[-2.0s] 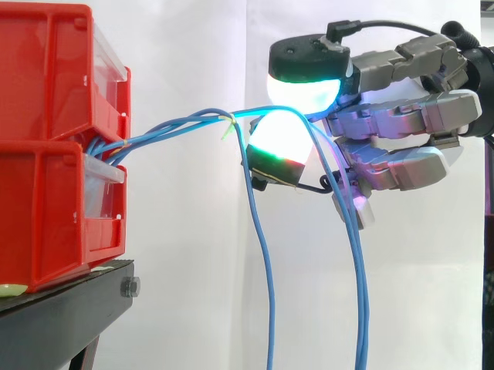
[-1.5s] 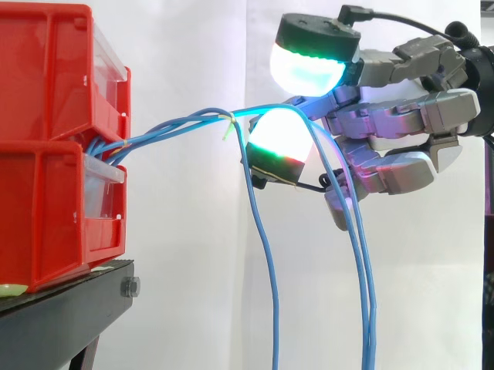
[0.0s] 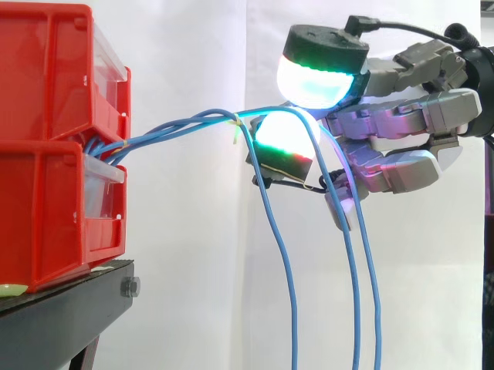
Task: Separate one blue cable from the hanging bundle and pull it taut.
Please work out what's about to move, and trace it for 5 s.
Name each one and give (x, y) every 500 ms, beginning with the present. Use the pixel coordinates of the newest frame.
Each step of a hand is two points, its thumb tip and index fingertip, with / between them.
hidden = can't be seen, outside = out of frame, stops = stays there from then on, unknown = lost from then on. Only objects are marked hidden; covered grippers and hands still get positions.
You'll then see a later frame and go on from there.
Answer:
blue cable: (318, 126) (316, 126) (315, 127) (315, 127) (319, 128) (319, 129) (319, 126) (319, 132) (315, 110) (295, 155) (276, 199)
blue cable: (306, 126) (306, 123) (305, 120) (299, 127) (286, 142) (277, 151) (270, 153) (255, 160) (241, 148) (233, 181) (225, 213)
blue cable: (255, 162) (255, 162) (254, 162) (253, 163) (253, 166) (251, 168) (247, 169) (239, 169) (226, 161) (222, 183) (218, 205)
robot hand with glowing fingertips: (306, 96)/(293, 120) (303, 93)/(291, 119) (298, 87)/(288, 118) (316, 101)/(290, 117) (314, 82)/(295, 118) (306, 94)/(294, 119) (303, 102)/(289, 119) (295, 122)/(278, 137) (281, 105)/(263, 122) (292, 167)/(270, 179) (303, 229)/(278, 236)

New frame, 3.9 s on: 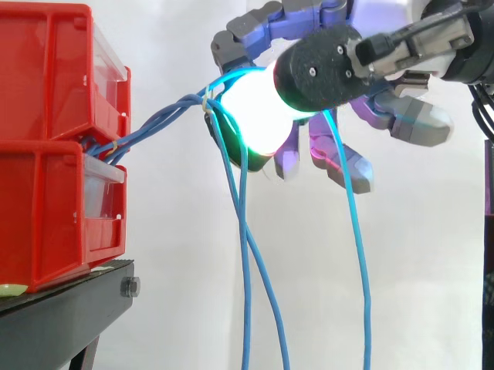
blue cable: (318, 104) (298, 149) (278, 193) (277, 210) (289, 207) (300, 205) (295, 204) (293, 204) (292, 203) (285, 206) (275, 211)
blue cable: (242, 144) (234, 176) (226, 208) (223, 221) stops
blue cable: (226, 158) (222, 180) (218, 202) (217, 211) stops
robot hand with glowing fingertips: (279, 97)/(262, 115) (290, 159)/(269, 172) (301, 221)/(277, 229) (318, 240)/(293, 249) (337, 231)/(315, 244) (357, 222)/(337, 240) (350, 208)/(332, 237) (330, 183)/(327, 237) (343, 195)/(325, 236) (336, 209)/(321, 246) (319, 228)/(313, 259)

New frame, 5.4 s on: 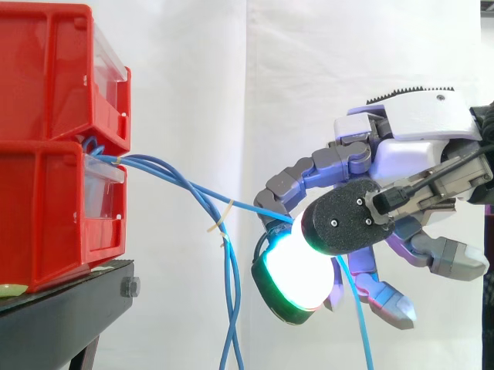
blue cable: (270, 214) (259, 225) (266, 230) (282, 193) (296, 158) (304, 160) (312, 153) (329, 147) (334, 153) (318, 174) (301, 195)
blue cable: (218, 221) (214, 226) (214, 227) (216, 224) (219, 221) (221, 219) (226, 214) (234, 205) (237, 202) (232, 211) (226, 220)
blue cable: (214, 214) (209, 218) (209, 218) (212, 215) (215, 212) (217, 210) (222, 205) (230, 196) (232, 194) (227, 202) (221, 211)
robot hand with glowing fingertips: (311, 235)/(306, 267) (326, 259)/(307, 288) (360, 274)/(334, 294) (358, 224)/(332, 245) (356, 179)/(328, 200) (358, 179)/(327, 193) (364, 169)/(335, 187) (383, 158)/(357, 184) (404, 155)/(380, 185) (424, 160)/(401, 189) (444, 165)/(421, 193)

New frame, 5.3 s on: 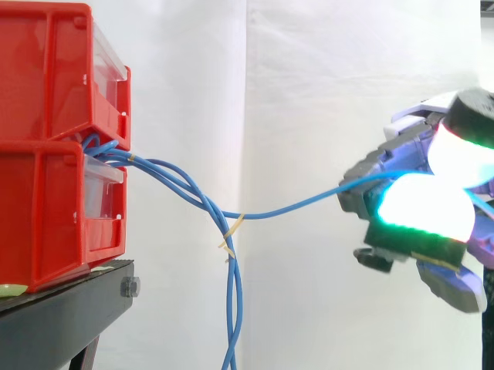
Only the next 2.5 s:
blue cable: (291, 208) (304, 154) (304, 122) (301, 116) stops
blue cable: (223, 225) (231, 219) (239, 208) (242, 203) stops
blue cable: (218, 216) (225, 210) (234, 200) (238, 195) stops
robot hand with glowing fingertips: (456, 168)/(434, 195) (428, 105)/(404, 127) (417, 66)/(391, 83) (417, 58)/(390, 73) stops

